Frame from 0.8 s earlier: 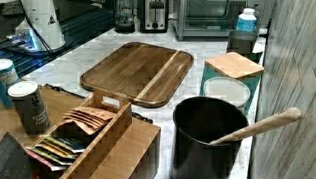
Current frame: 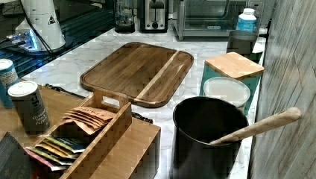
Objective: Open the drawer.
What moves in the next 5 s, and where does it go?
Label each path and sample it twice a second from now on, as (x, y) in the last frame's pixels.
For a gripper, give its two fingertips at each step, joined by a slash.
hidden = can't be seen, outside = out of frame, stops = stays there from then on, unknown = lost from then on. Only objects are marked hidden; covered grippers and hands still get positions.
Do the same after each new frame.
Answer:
black robot gripper: outside outside outside (100, 58)/(130, 48) (104, 65)/(132, 55) (107, 74)/(132, 63) (100, 83)/(125, 71) (95, 91)/(120, 80) (92, 100)/(117, 88) (89, 108)/(114, 96) (89, 116)/(113, 104)

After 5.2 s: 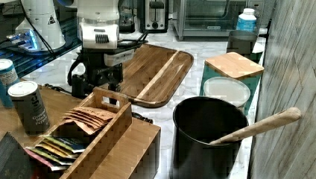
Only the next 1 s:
wooden drawer with black handle: (95, 105) (98, 102) (101, 99)
black robot gripper: (88, 119)/(113, 107) (90, 112)/(115, 101) (92, 106)/(117, 95)

